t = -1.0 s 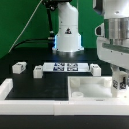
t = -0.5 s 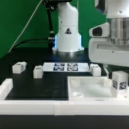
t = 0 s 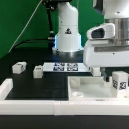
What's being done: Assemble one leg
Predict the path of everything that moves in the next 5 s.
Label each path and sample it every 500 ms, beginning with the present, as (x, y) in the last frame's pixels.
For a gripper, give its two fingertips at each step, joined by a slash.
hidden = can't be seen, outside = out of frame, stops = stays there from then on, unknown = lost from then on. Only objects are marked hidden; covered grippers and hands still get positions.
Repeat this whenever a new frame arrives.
white table leg with tags: (120, 84) (120, 84) (121, 84) (119, 84) (119, 85) (119, 85) (120, 85) (120, 85) (120, 85) (118, 85) (113, 84)
white square tabletop: (99, 91) (99, 91) (99, 91) (99, 91) (99, 91) (99, 91) (99, 91) (99, 91) (99, 91) (97, 90) (93, 90)
gripper: (110, 82)/outside (110, 83)/outside (116, 82)/(126, 81) (114, 82)/(125, 82) (116, 81)/(124, 83) (119, 80)/(124, 84) (112, 80)/outside (109, 82)/outside (110, 83)/outside (114, 82)/(125, 82) (109, 82)/(120, 83)

